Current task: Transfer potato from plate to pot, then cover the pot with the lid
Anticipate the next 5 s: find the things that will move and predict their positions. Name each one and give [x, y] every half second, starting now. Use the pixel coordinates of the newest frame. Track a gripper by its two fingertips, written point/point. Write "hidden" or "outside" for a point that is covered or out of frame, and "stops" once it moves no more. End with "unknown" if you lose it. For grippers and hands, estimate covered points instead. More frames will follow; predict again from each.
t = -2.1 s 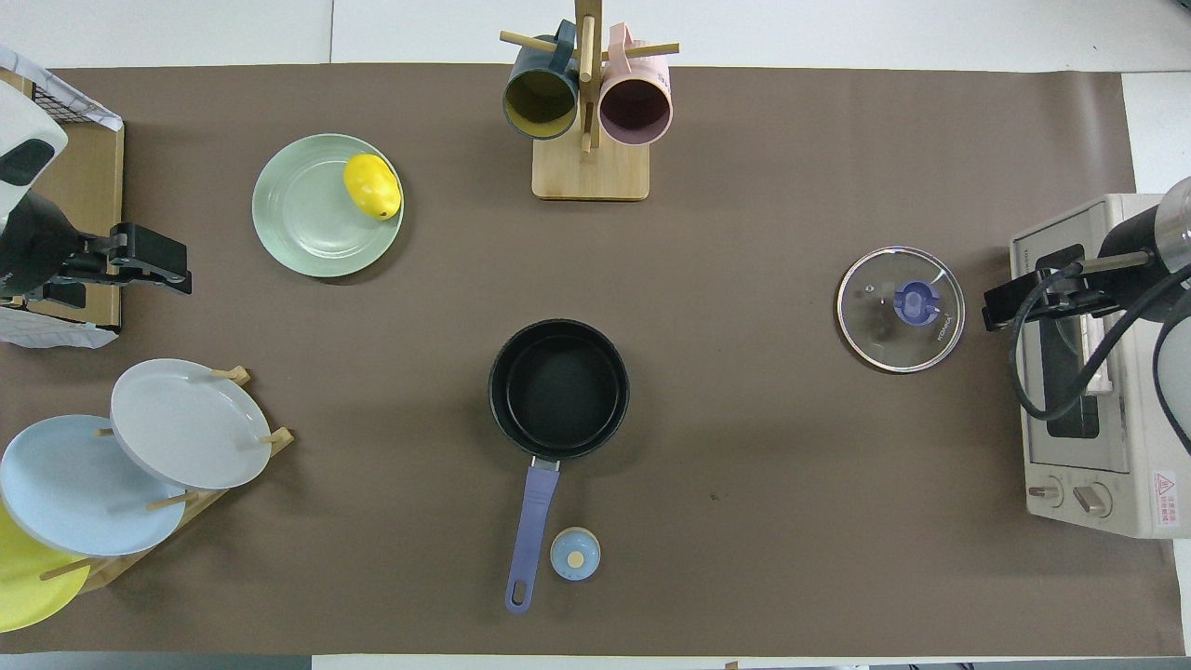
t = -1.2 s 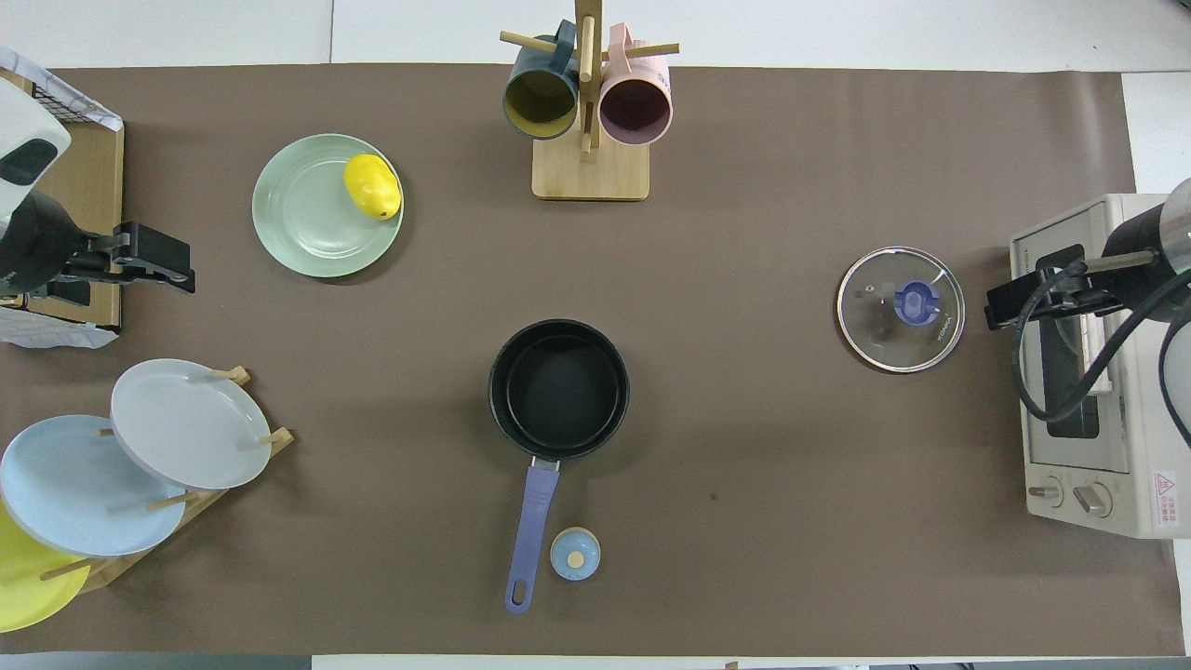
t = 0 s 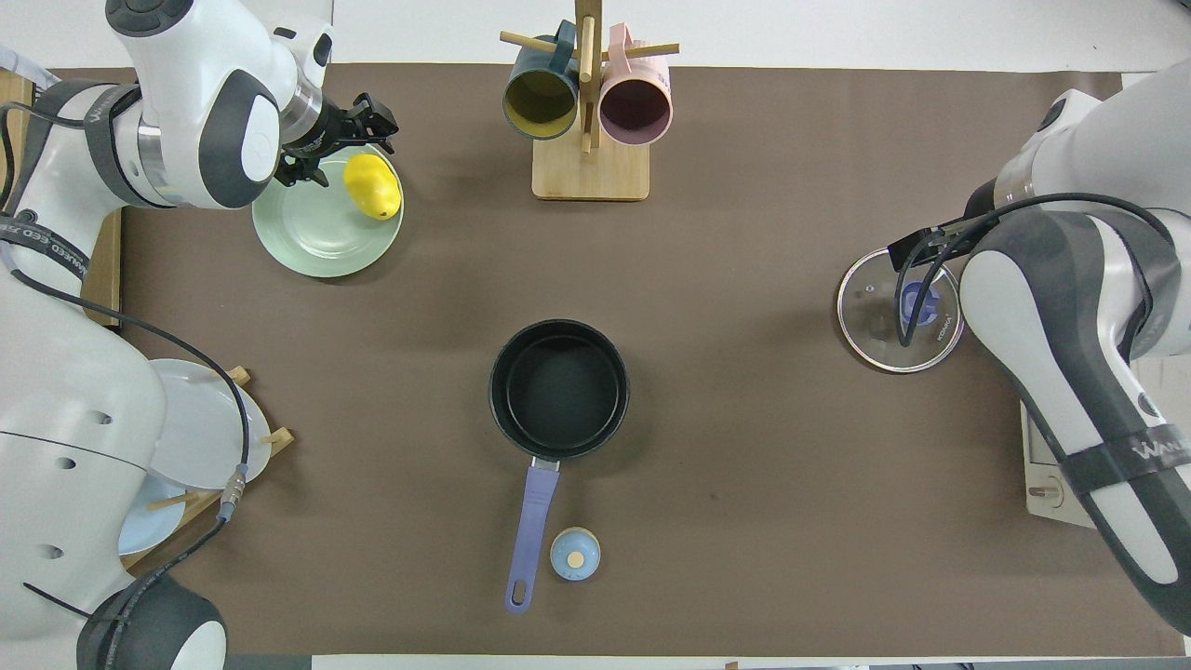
yellow potato: [372, 186] [372, 186] [374, 188] [371, 190] [366, 189] [378, 220] [461, 320] [549, 387] [557, 402] [557, 418] [552, 422]
glass lid with blue knob: [901, 309] [901, 309] [901, 309] [901, 309] [901, 309] [901, 309] [901, 309] [902, 307] [905, 294] [913, 286] [901, 290]
robot's left gripper: [383, 145]/[323, 175] [395, 155]/[337, 184] [387, 166]/[332, 194] [381, 168]/[342, 188] [377, 171]/[343, 188] [347, 168]/[306, 191] [492, 313]/[446, 339] [555, 359]/[516, 384] [564, 372]/[529, 394] [567, 397]/[532, 417] [575, 393]/[525, 422]
robot's right gripper: [973, 241]/[898, 261] [950, 263]/[886, 290] [946, 288]/[886, 316] [949, 296]/[890, 323] [947, 292]/[889, 319] [942, 291]/[886, 317] [936, 294]/[889, 315] [932, 296]/[891, 314] [937, 277]/[895, 298] [948, 261]/[904, 284] [960, 271]/[913, 296]

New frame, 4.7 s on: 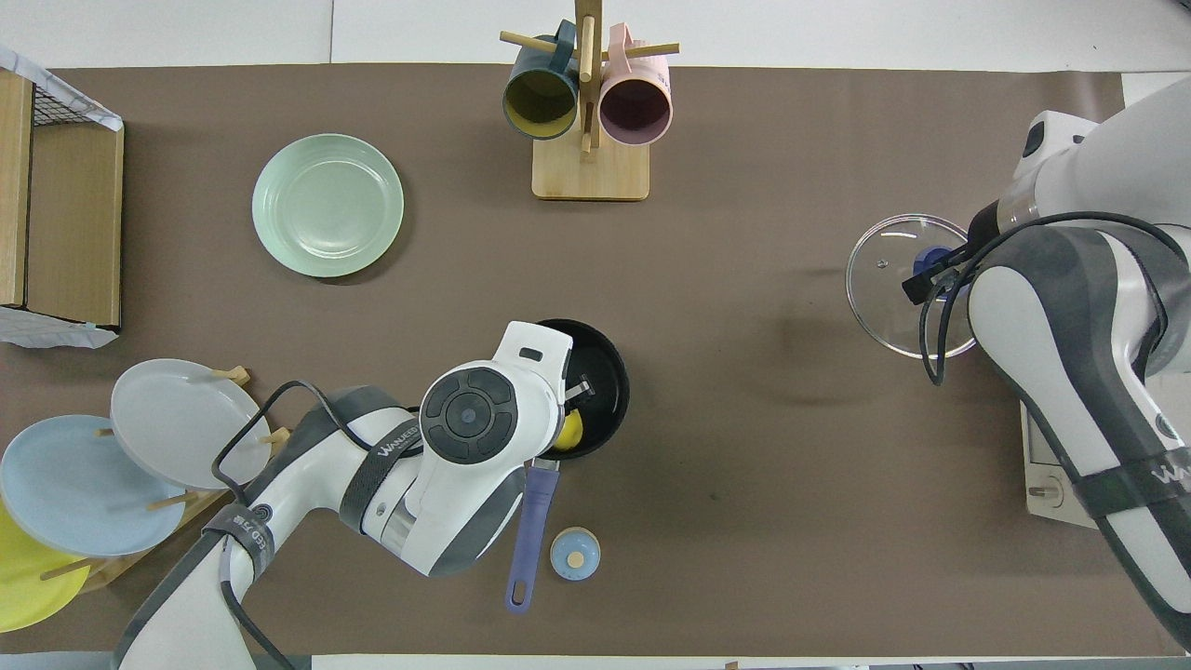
glass lid with blue knob: [917, 285] [887, 294] [829, 311] [679, 353] [570, 383] [556, 387] stops
robot's left gripper: [565, 399]/[530, 419] [578, 390]/[519, 424] [524, 341]/[453, 383] [348, 303]/[257, 337] [245, 293]/[145, 310] [229, 300]/[125, 313] [212, 306]/[106, 317] [207, 324]/[99, 330] [181, 323]/[71, 325] [186, 329]/[77, 330] [178, 337]/[69, 339]
robot's right gripper: [957, 266]/[911, 290] [956, 273]/[907, 298] [886, 289]/[834, 309] [716, 343]/[658, 352] [598, 369]/[541, 376] [572, 374]/[519, 381] [580, 367]/[529, 376] stops

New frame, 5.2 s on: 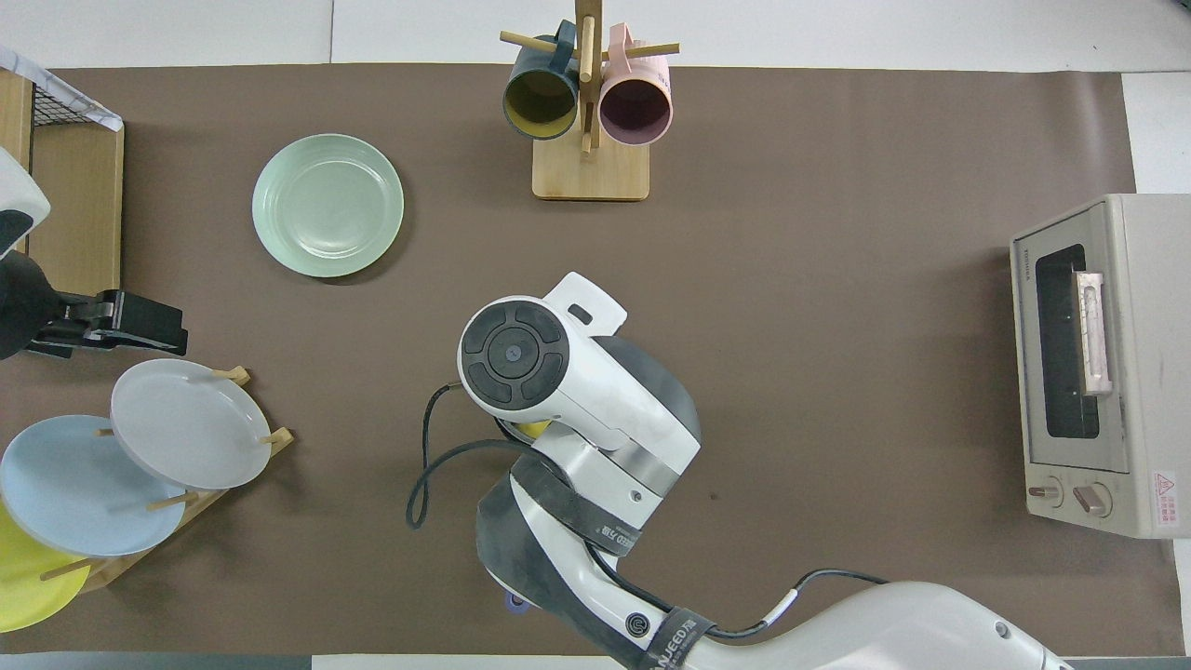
robot's right gripper: [581, 375]/[530, 381] [581, 379]/[530, 383] [585, 384]/[534, 389] [585, 385]/[534, 389] [585, 386]/[534, 389] [588, 386]/[537, 389] [610, 375]/[559, 376] [598, 380]/[547, 381] [582, 392]/[531, 393] stops

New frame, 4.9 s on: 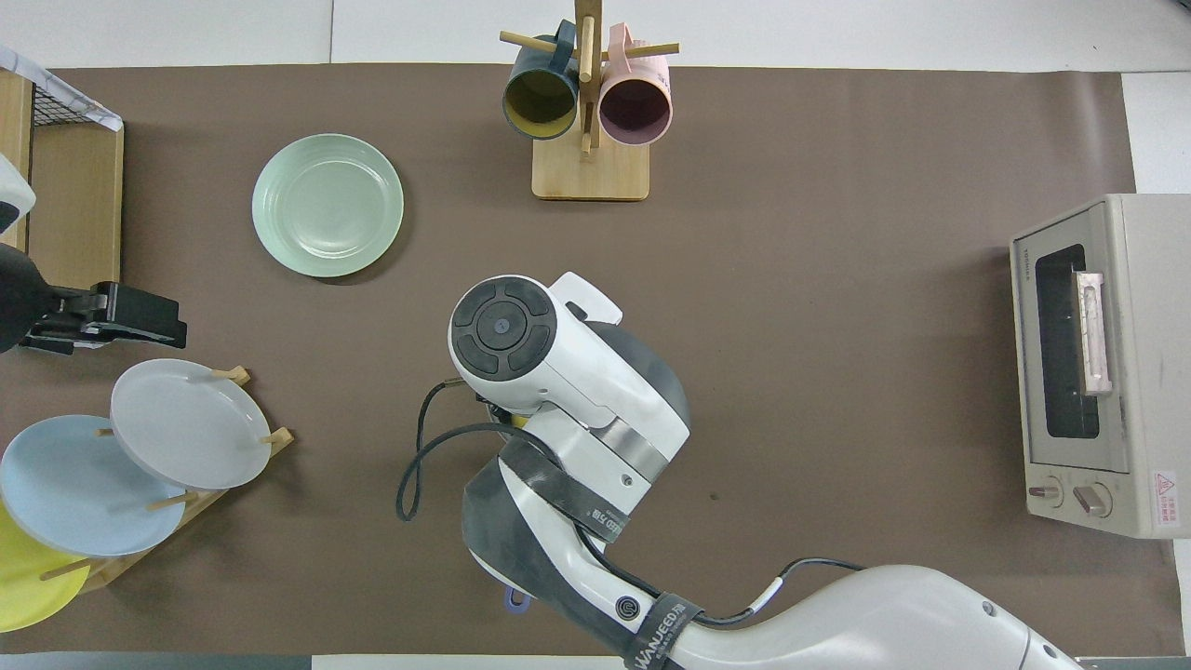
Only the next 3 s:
robot's right gripper: [580, 388]/[529, 393] [583, 387]/[522, 393] [620, 352]/[543, 355] [775, 316]/[683, 319] [1050, 307]/[941, 316] [1135, 310]/[1026, 317] [1132, 310]/[1024, 318]

